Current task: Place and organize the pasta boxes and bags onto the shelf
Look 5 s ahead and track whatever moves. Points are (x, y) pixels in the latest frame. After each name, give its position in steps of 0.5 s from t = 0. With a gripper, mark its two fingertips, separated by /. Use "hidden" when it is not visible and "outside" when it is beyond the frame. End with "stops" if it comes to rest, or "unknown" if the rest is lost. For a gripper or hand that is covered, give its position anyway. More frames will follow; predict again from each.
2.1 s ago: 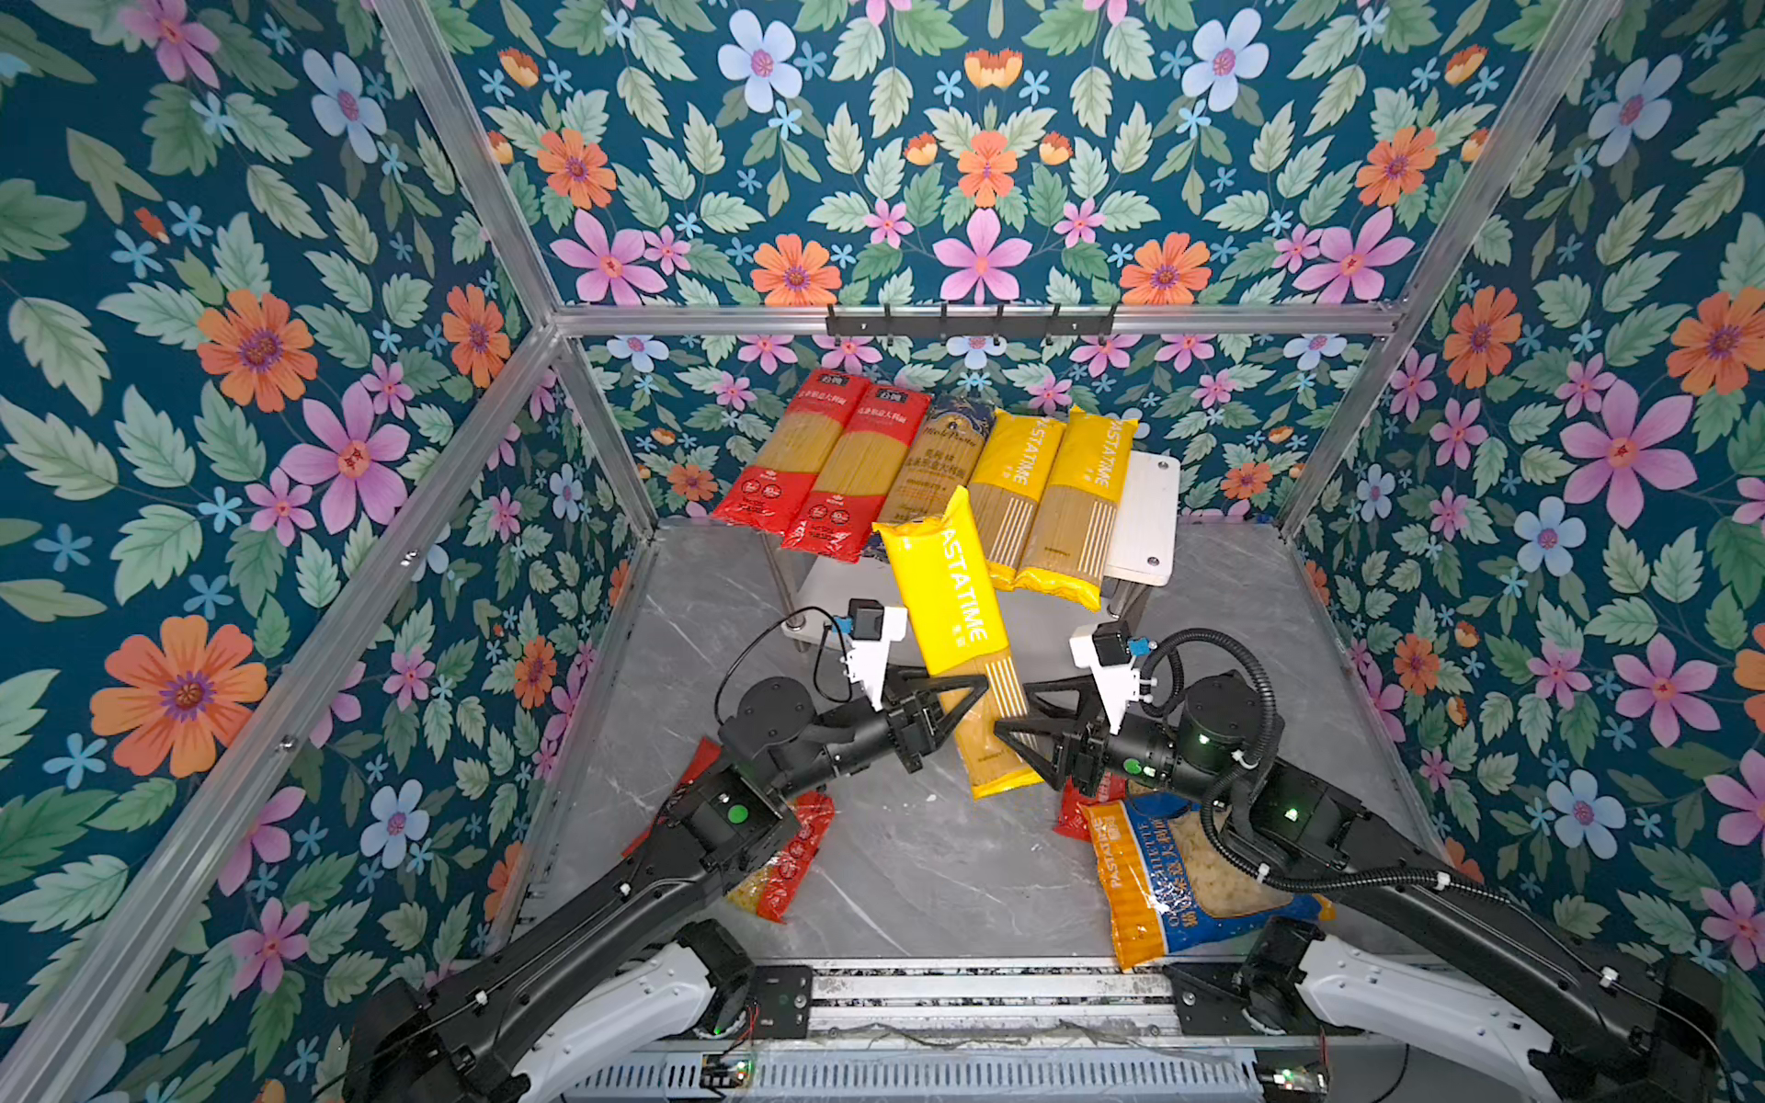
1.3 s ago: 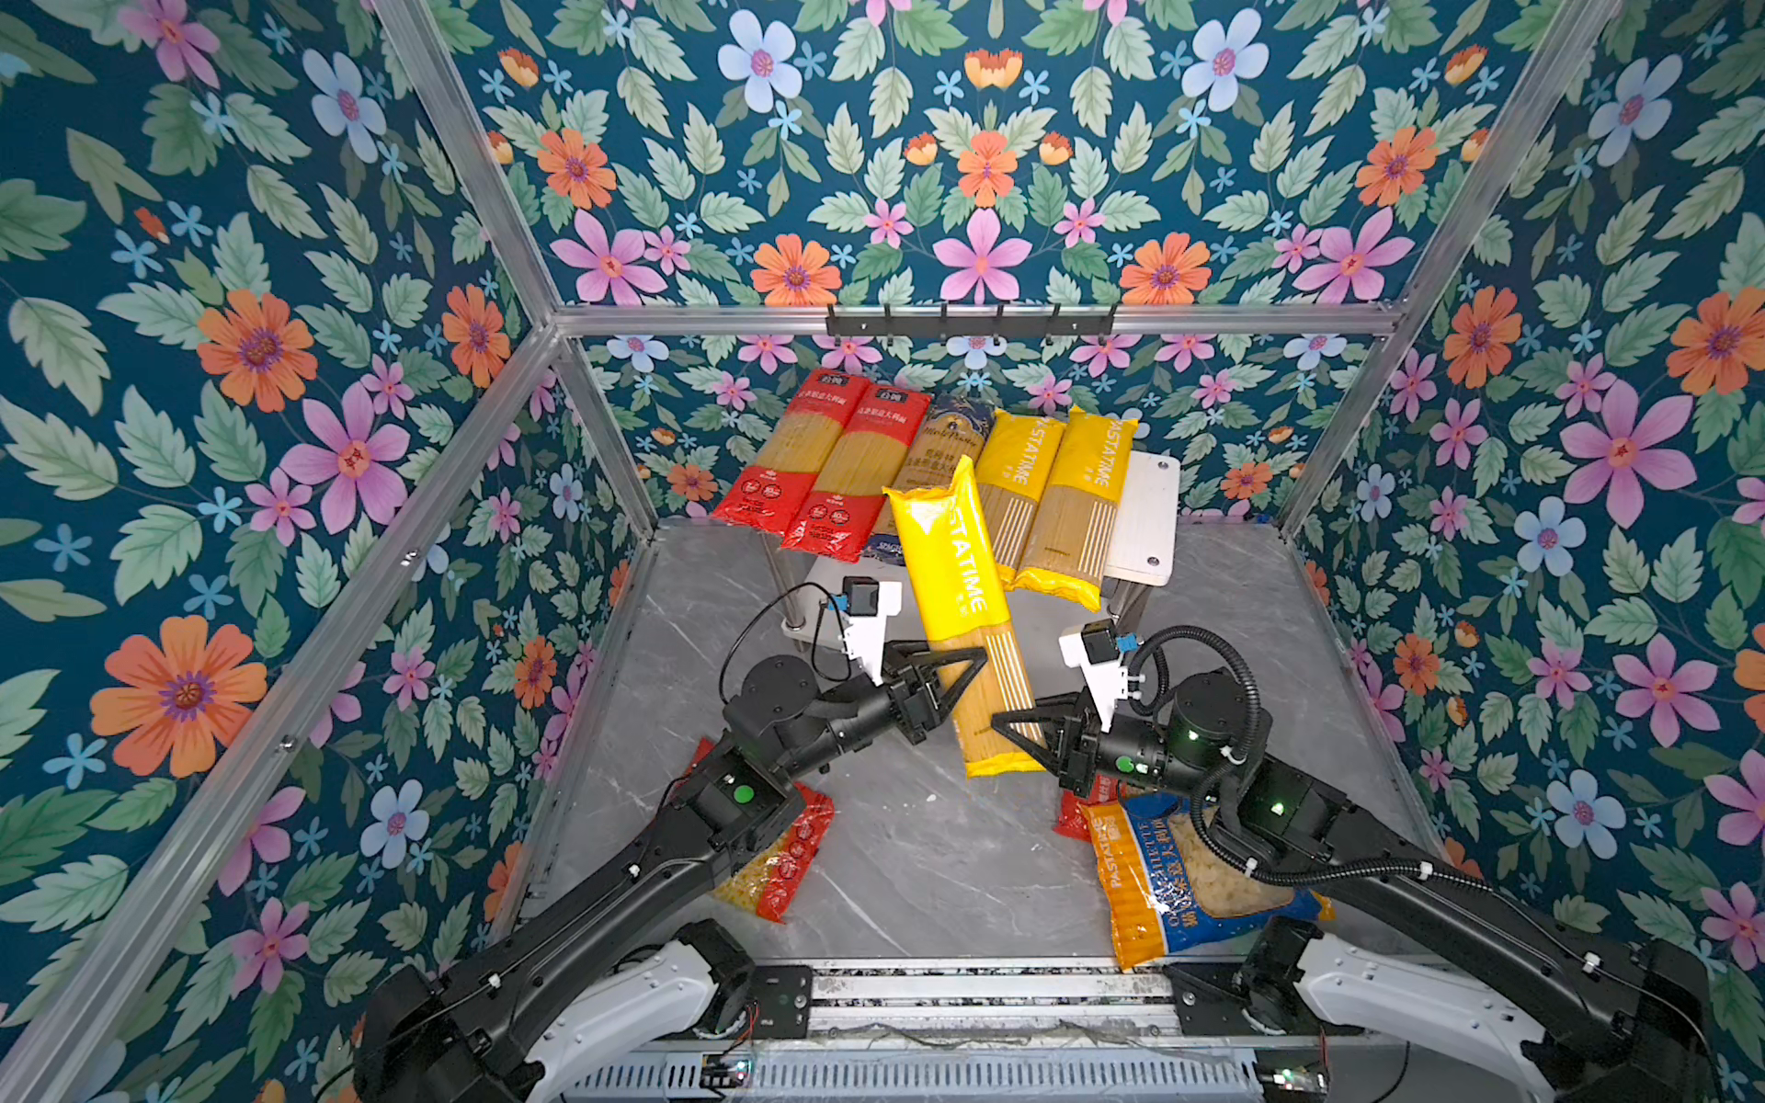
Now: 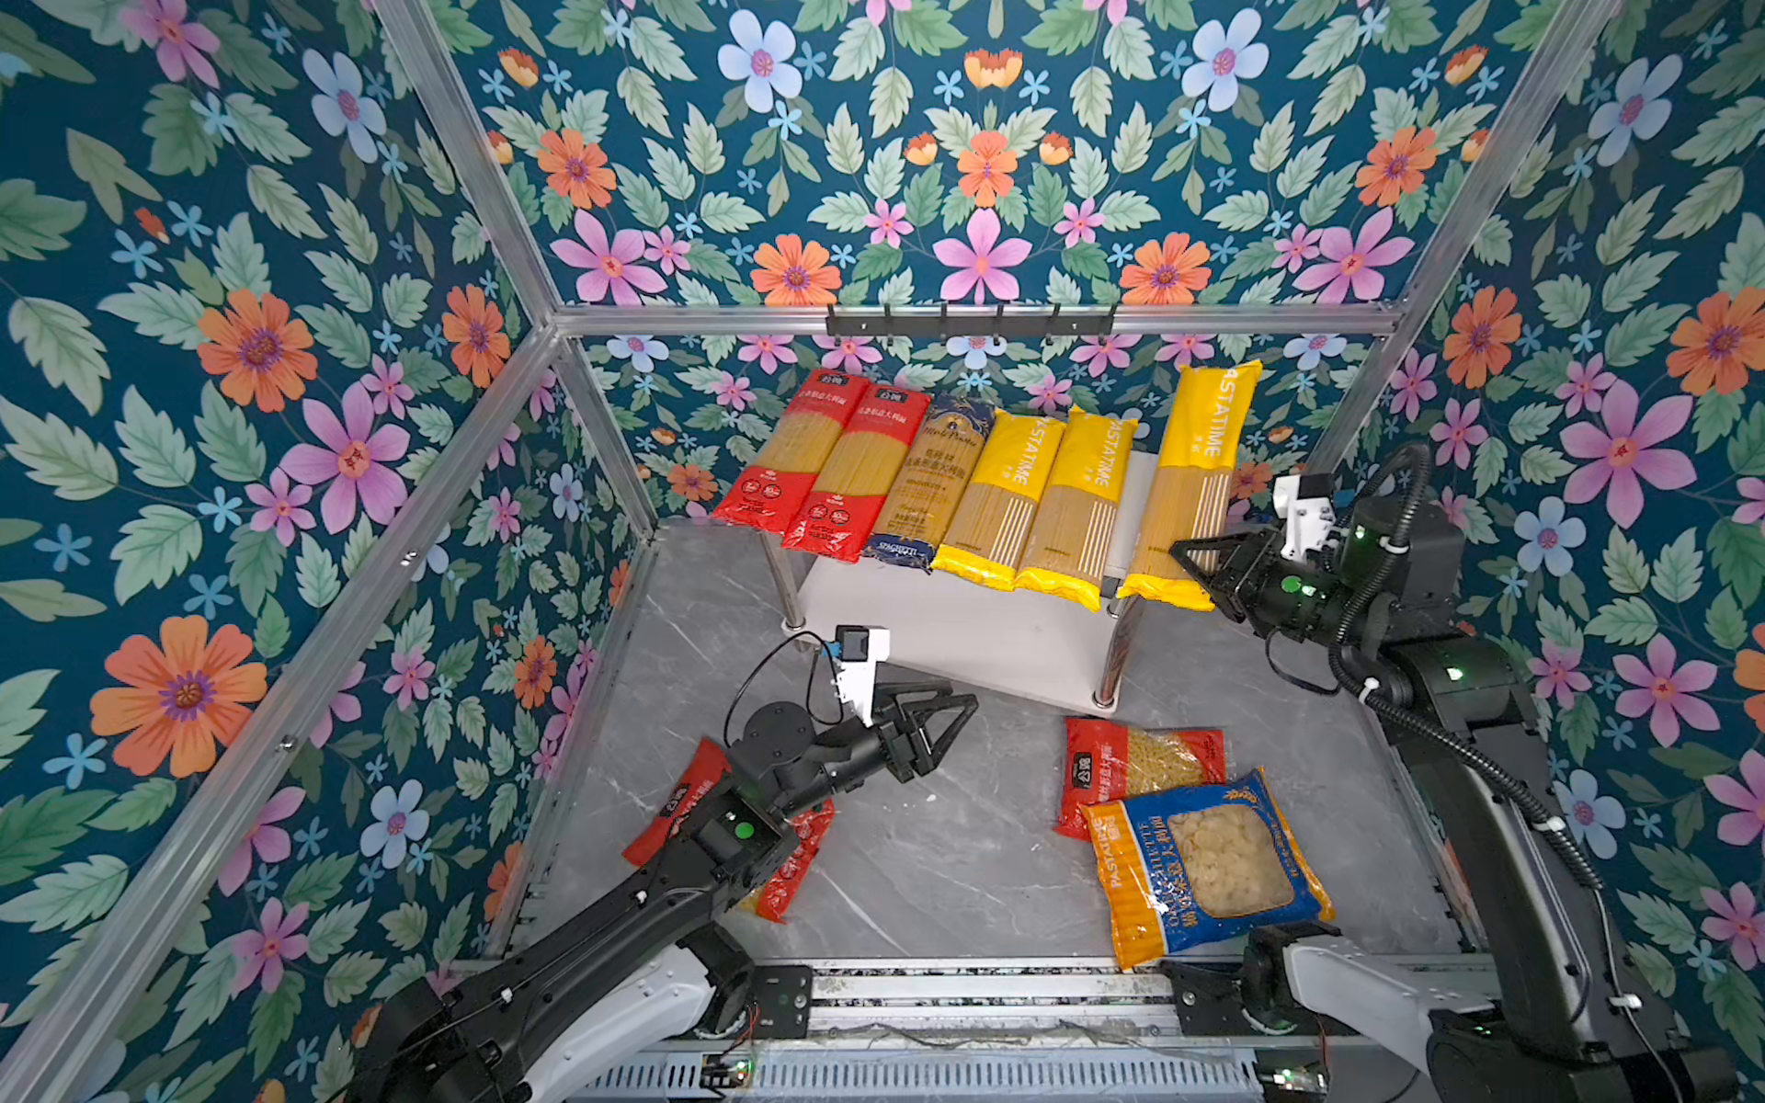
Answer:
yellow spaghetti pack: (1191, 485) (1176, 497) (1164, 506) (1158, 503) stops
robot's left gripper: (952, 687)/(975, 700) (952, 683)/(975, 697) (951, 683)/(975, 697) (952, 683)/(975, 697) (955, 684)/(978, 697) (953, 685)/(976, 699) (952, 687)/(975, 701) (951, 691)/(976, 703) (946, 694)/(974, 703) (881, 748)/(918, 745) (827, 763)/(866, 752)
robot's right gripper: (1177, 546)/(1181, 552) (1155, 536)/(1163, 551) (1183, 530)/(1199, 553) (1179, 539)/(1180, 540) (1155, 531)/(1156, 533) (1156, 542)/(1157, 544) (1148, 544)/(1158, 561) (1135, 607)/(1150, 626) (1040, 695)/(1062, 699) (963, 749)/(990, 750) (901, 784)/(928, 783)

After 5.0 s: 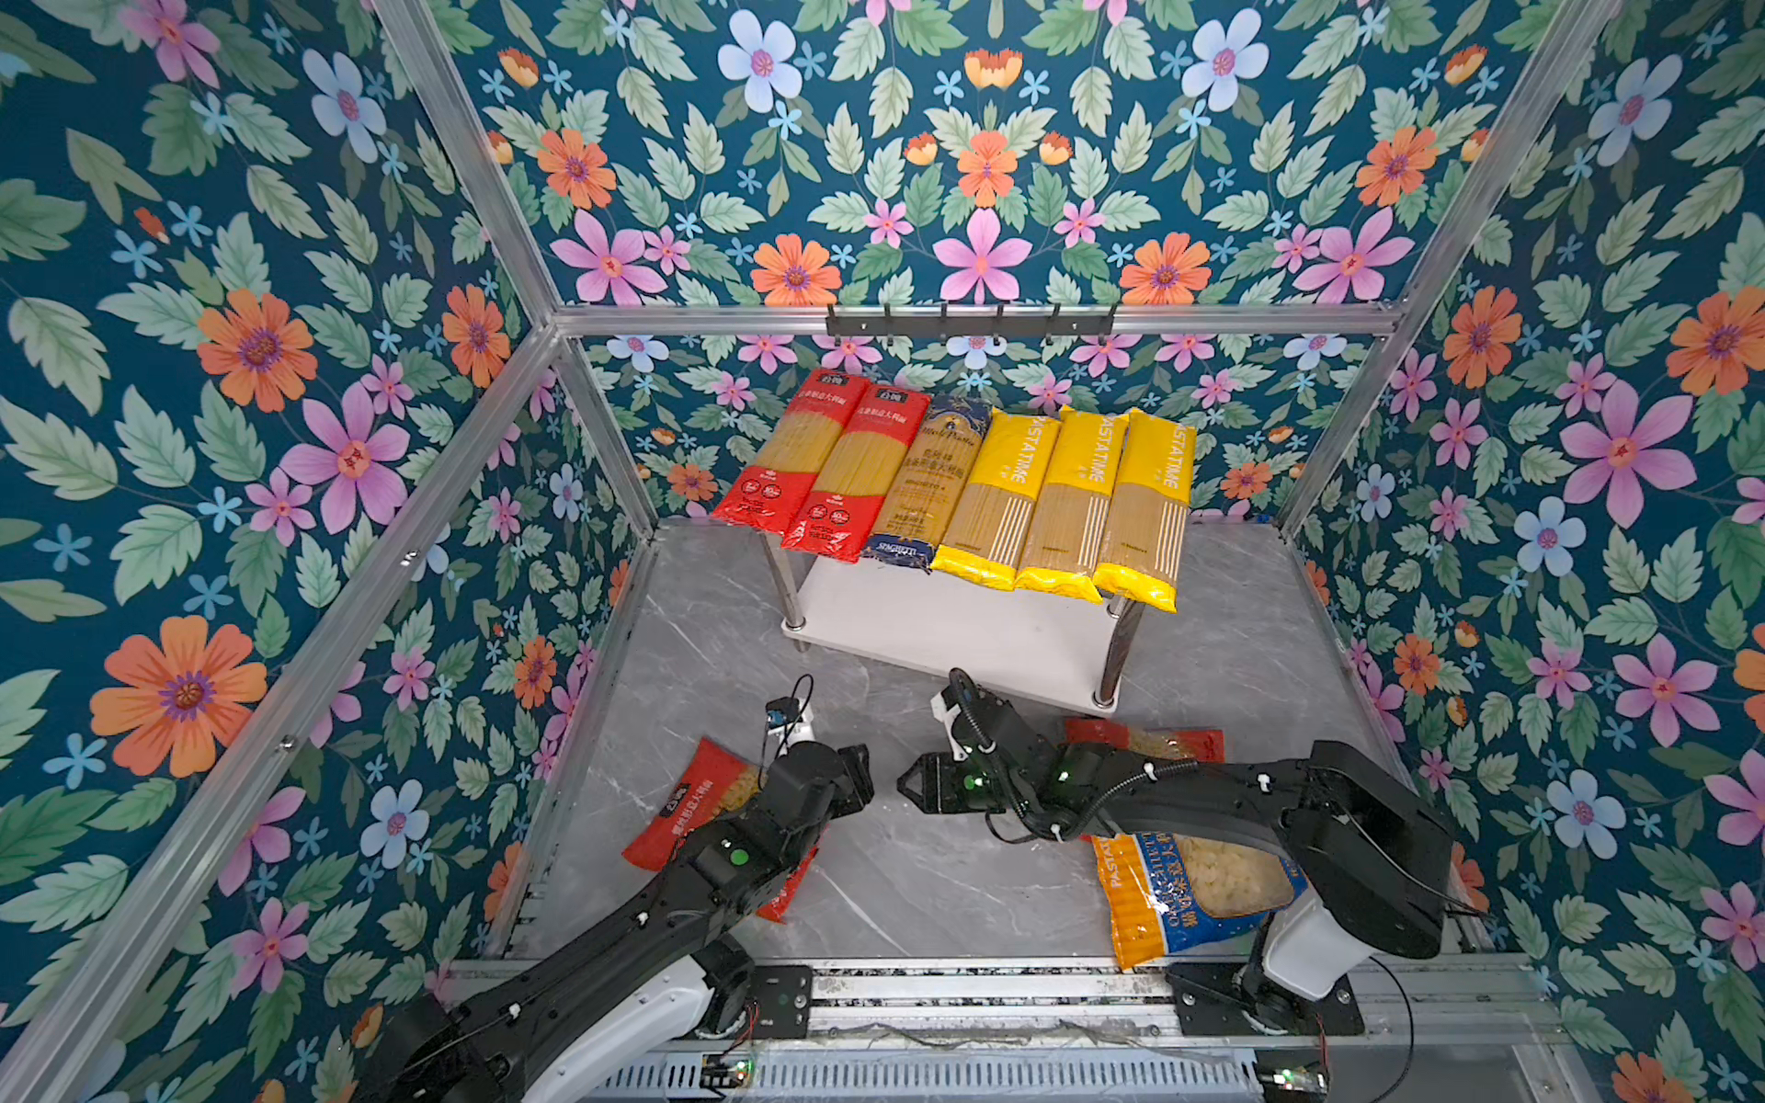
red short pasta bag: (731, 827) (731, 827) (728, 827) (751, 821) (819, 810) (863, 800) (863, 802) (865, 799) (868, 792) (871, 785) (882, 724)
robot's left gripper: (827, 763)/(866, 752) (776, 763)/(817, 745) (771, 760)/(812, 740) (769, 765)/(810, 745) (817, 759)/(855, 743) (815, 773)/(853, 757) (792, 825)/(835, 802) (814, 829)/(847, 810) (828, 816)/(844, 808) (839, 797)/(848, 793) (857, 728)/(865, 727)
robot's right gripper: (901, 784)/(927, 783) (843, 800)/(870, 799) (809, 823)/(834, 824) (810, 816)/(811, 816) (932, 800)/(934, 801) (899, 815)/(927, 822) (902, 786)/(940, 787) (884, 790)/(917, 788) (890, 789)/(897, 788) (892, 773)/(895, 773) (910, 721)/(913, 721)

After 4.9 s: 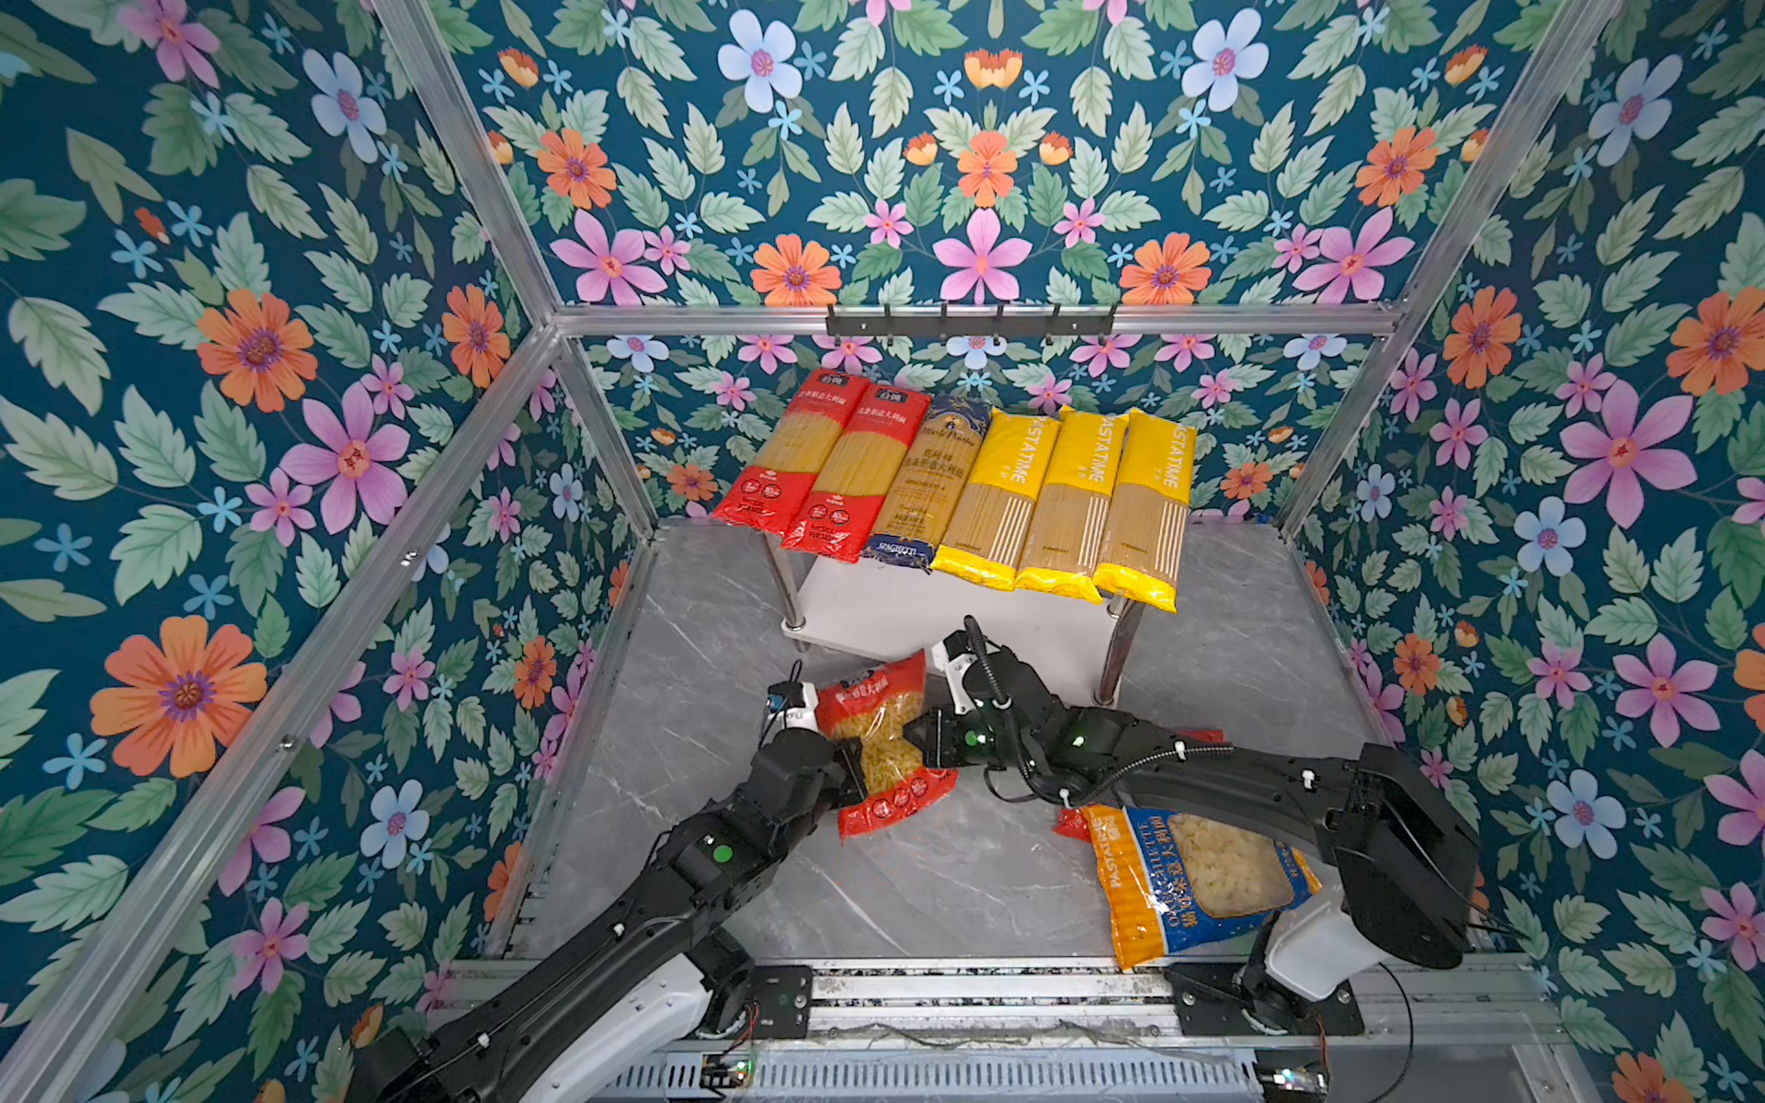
red short pasta bag: (880, 739) (891, 662) (893, 623) (898, 616) (897, 603) (885, 587) (885, 593) stops
robot's left gripper: (854, 746)/(861, 744) (864, 656)/(871, 656) (860, 614)/(876, 614) (841, 640)/(873, 637) (791, 672)/(827, 663) (778, 688)/(814, 678) (774, 690)/(810, 679) (774, 702)/(810, 692) stops
robot's right gripper: (906, 732)/(907, 732) (915, 661)/(917, 661) (918, 615)/(920, 615) (927, 612)/(929, 613) (941, 581)/(943, 582) (902, 584)/(903, 584) (913, 592)/(914, 593) (902, 585)/(903, 585) (881, 587)/(881, 587) (880, 593)/(890, 599) (894, 623)/(910, 632)

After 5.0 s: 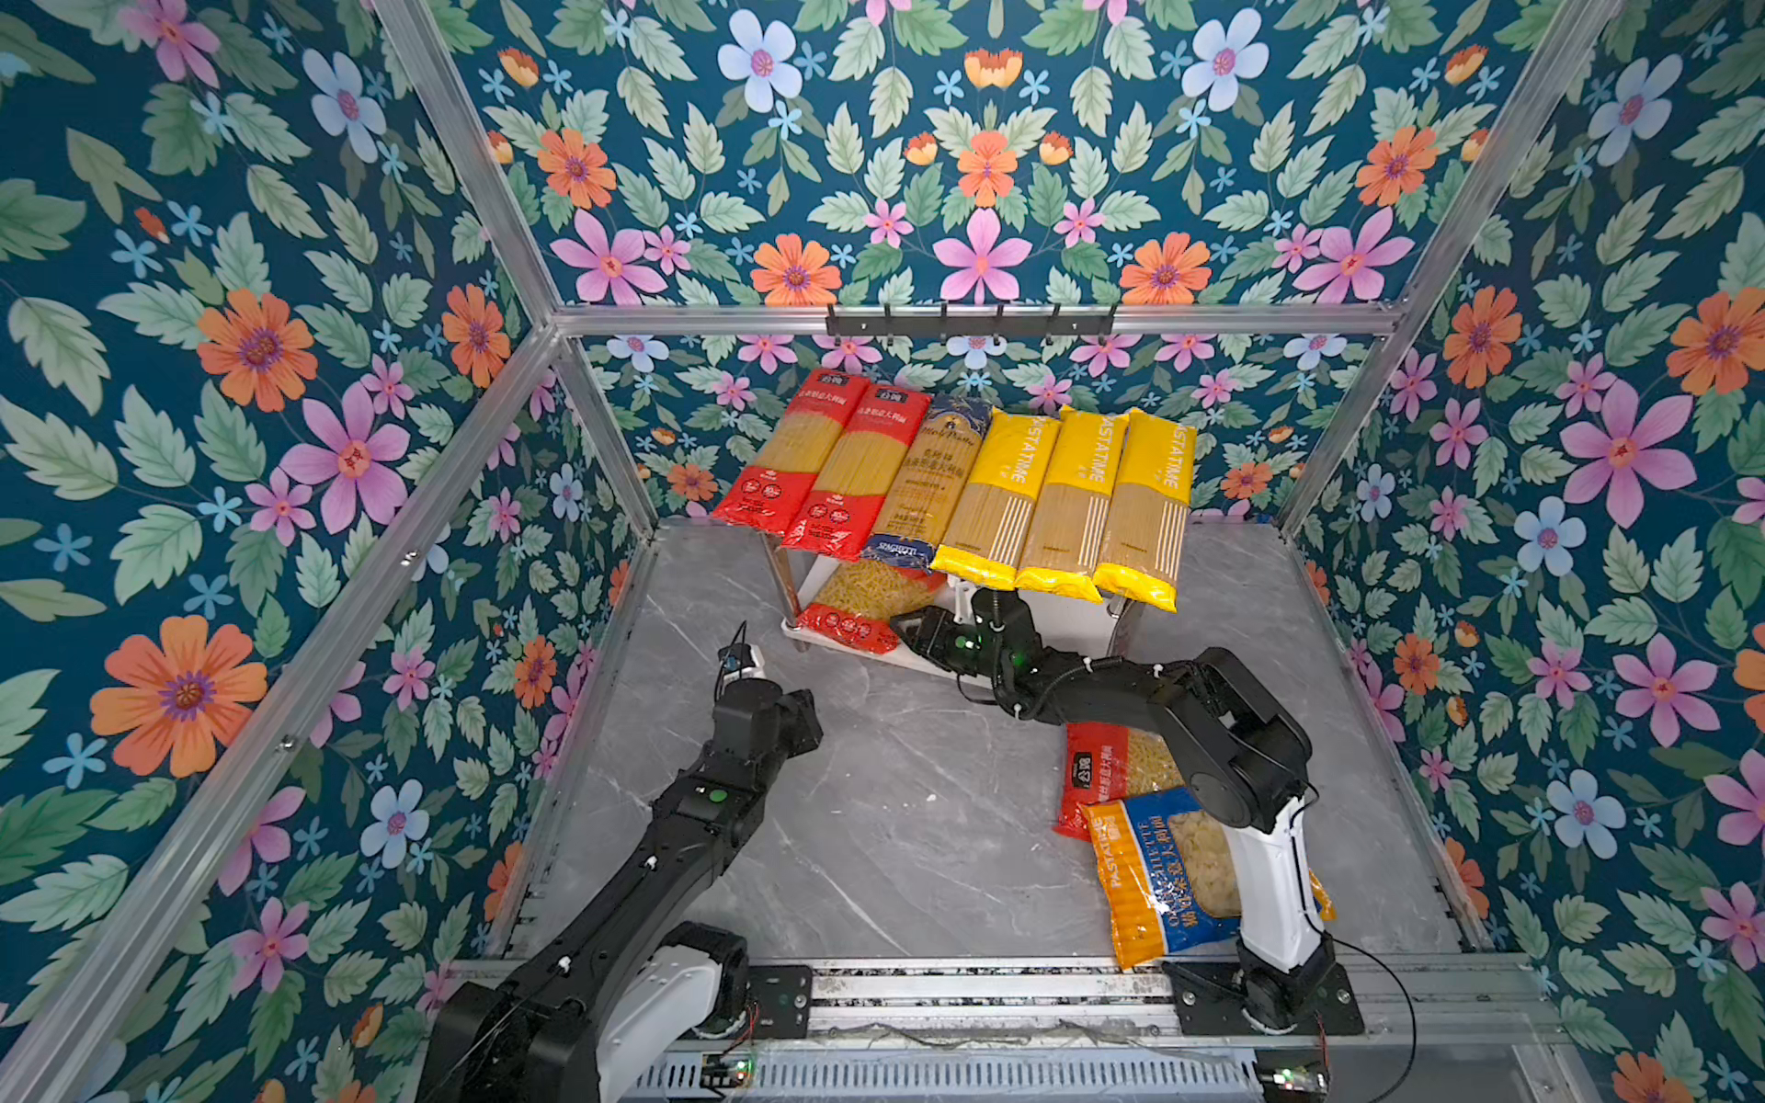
red short pasta bag: (1142, 780) (1142, 780) (1142, 780) (1142, 780) (1142, 780) (1141, 780) (1139, 780) (1115, 775) (1042, 775) (1003, 788) (996, 786)
robot's left gripper: (775, 707)/(809, 695) (786, 731)/(818, 719) (857, 781)/(889, 774) (929, 787)/(969, 786) (911, 789)/(958, 788) (911, 794)/(958, 793) (913, 796)/(959, 796) (912, 798)/(958, 797) (908, 789)/(953, 787) (879, 793)/(926, 787) (907, 801)/(954, 799)
robot's right gripper: (893, 620)/(909, 629) (907, 666)/(924, 673) (970, 749)/(995, 751) (1070, 789)/(1107, 790) (1096, 818)/(1124, 817) (1084, 807)/(1112, 807) (1064, 806)/(1091, 806) (1057, 799)/(1061, 799) (978, 785)/(981, 785) (956, 789)/(979, 790) (1003, 788)/(1036, 792)

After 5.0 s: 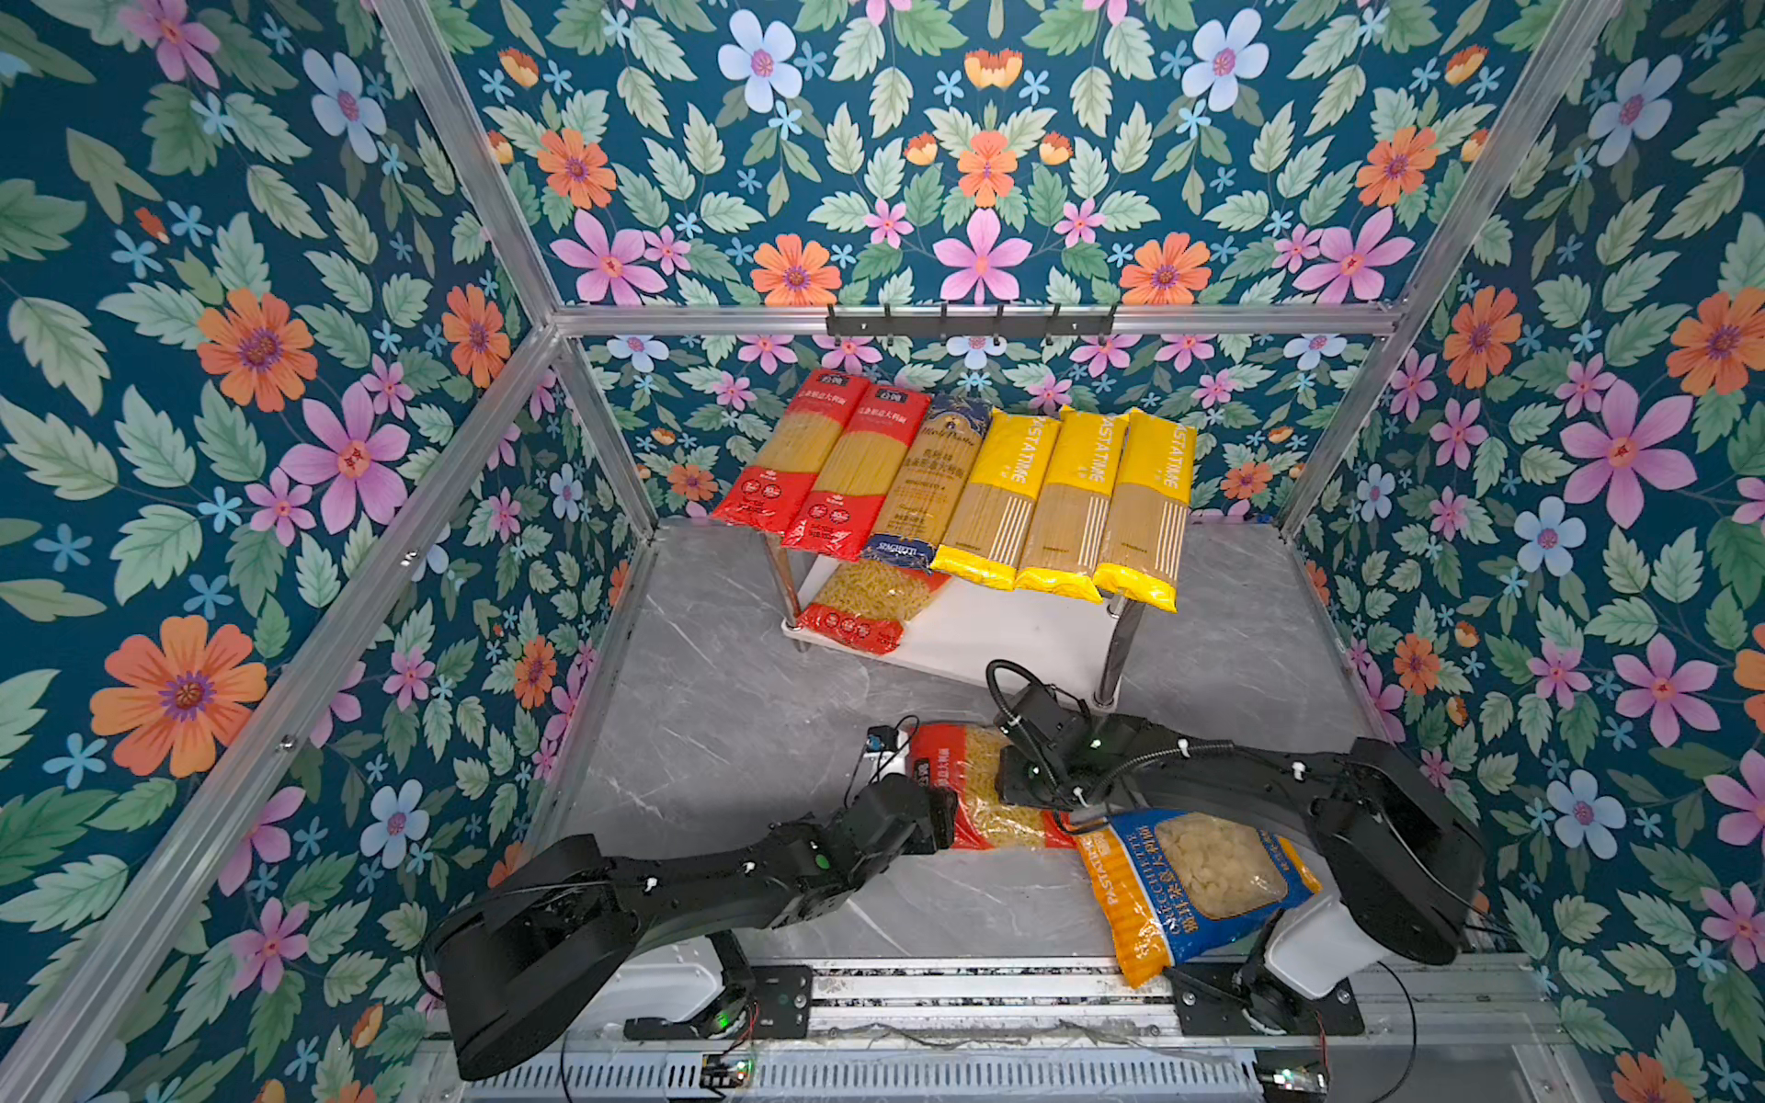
red short pasta bag: (996, 786) (970, 781) (944, 776) (924, 772) (923, 777) (907, 802) (901, 824) (898, 846) (896, 853) (901, 839) (915, 799)
robot's left gripper: (907, 800)/(954, 798) (878, 811)/(922, 804) (808, 754)/(856, 741) (830, 743)/(872, 733) (862, 785)/(905, 776) (838, 778)/(884, 766) (845, 838)/(884, 823) (845, 804)/(882, 788) (828, 825)/(871, 810) (861, 830)/(876, 823) (885, 777)/(889, 776)
robot's right gripper: (996, 785)/(1029, 789) (927, 758)/(957, 757) (977, 771)/(1012, 778) (981, 763)/(1015, 775) (966, 781)/(999, 784) (905, 846)/(937, 841) (922, 749)/(953, 747) (940, 843)/(970, 838) (951, 813)/(987, 820) (938, 819)/(949, 822) (952, 775)/(958, 776)

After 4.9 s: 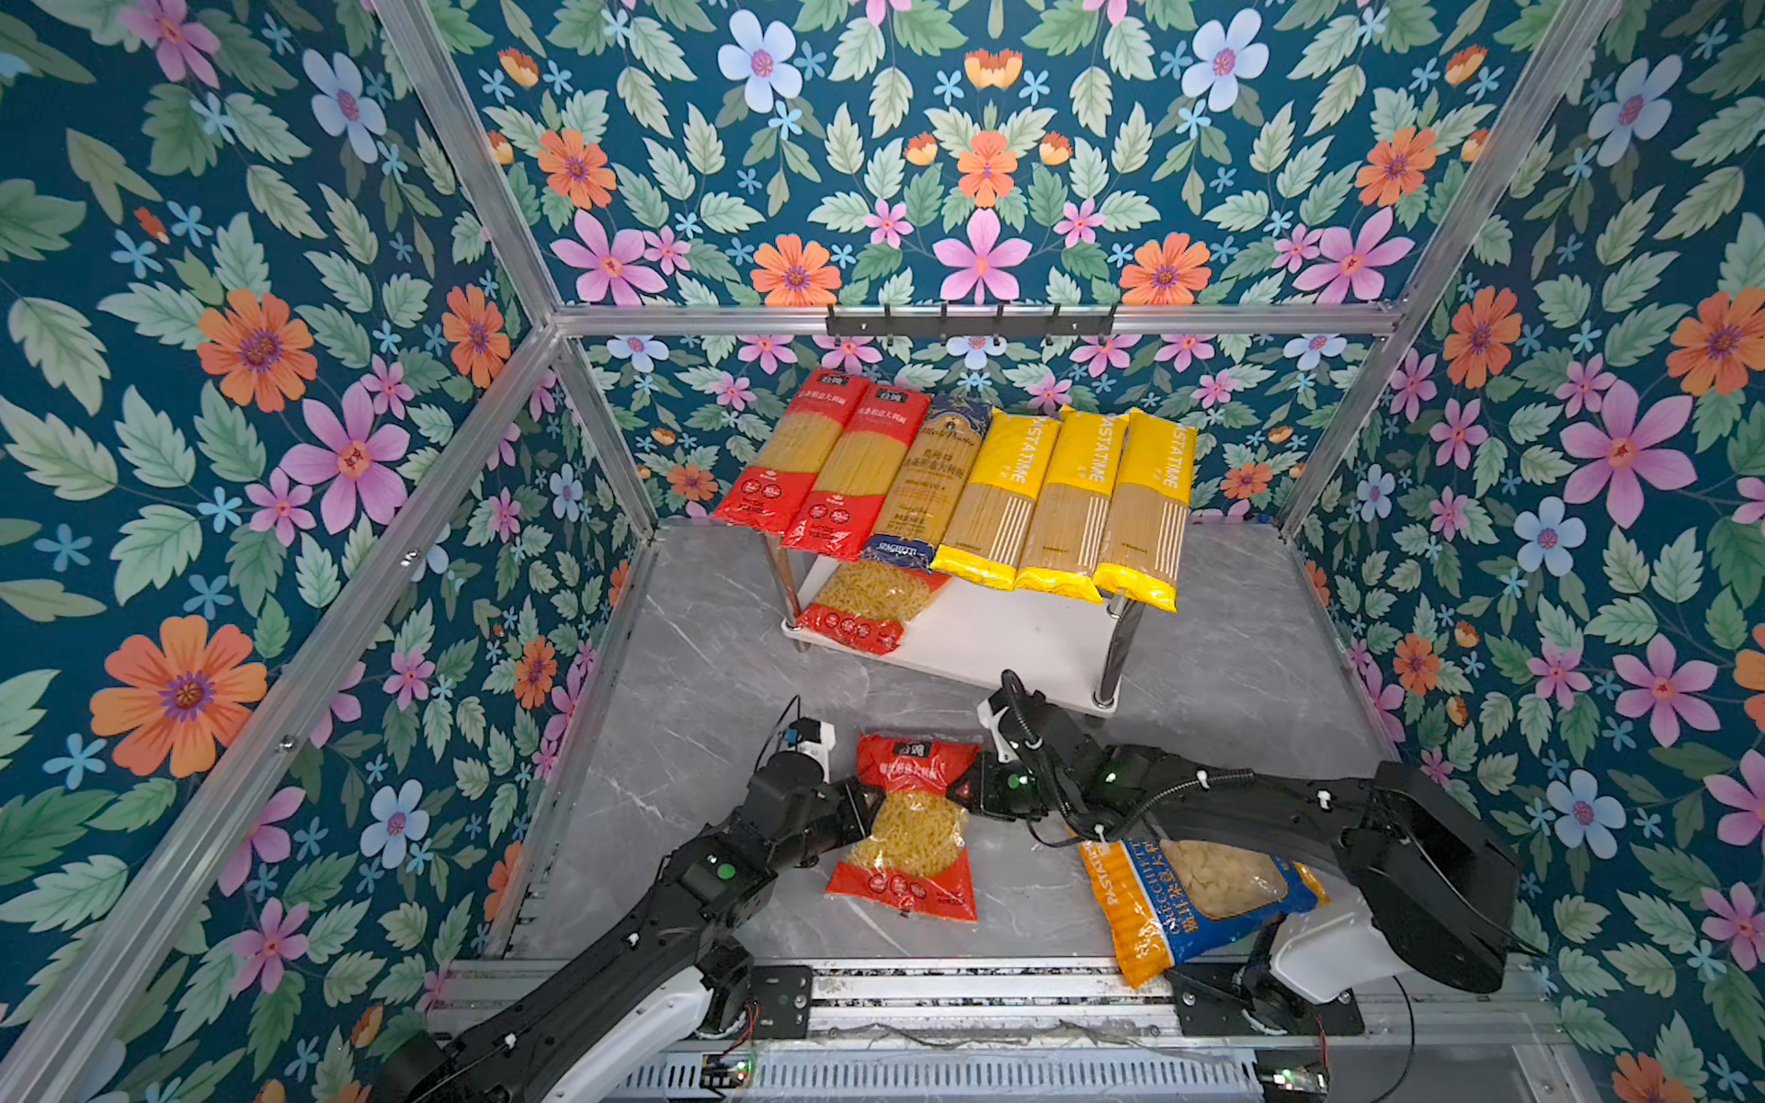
red short pasta bag: (907, 822) (946, 709) (962, 661) (966, 641) (967, 630) stops
blue and orange pasta bag: (1194, 874) (1194, 874) (1194, 874) (1194, 874) (1194, 874) (1194, 874) (1194, 874) (1147, 858) (1093, 839) (1039, 821) (1016, 813)
robot's left gripper: (881, 795)/(886, 794) (927, 675)/(930, 675) (944, 612)/(947, 612) (945, 581)/(948, 581) (933, 583)/(949, 581) (918, 619)/(956, 619) (922, 684)/(963, 688) (918, 752)/(958, 754) (895, 774)/(935, 774) (899, 809)/(939, 811) (916, 840)/(957, 842)
robot's right gripper: (949, 792)/(954, 793) (990, 686)/(995, 687) (996, 627)/(1025, 631) (1017, 699)/(1045, 703) (1052, 745)/(1080, 751) (1093, 809)/(1130, 820) (1113, 850)/(1154, 865) (1069, 839)/(1109, 851) (951, 792)/(985, 803) (1056, 765)/(1090, 781) (1099, 791)/(1132, 812)

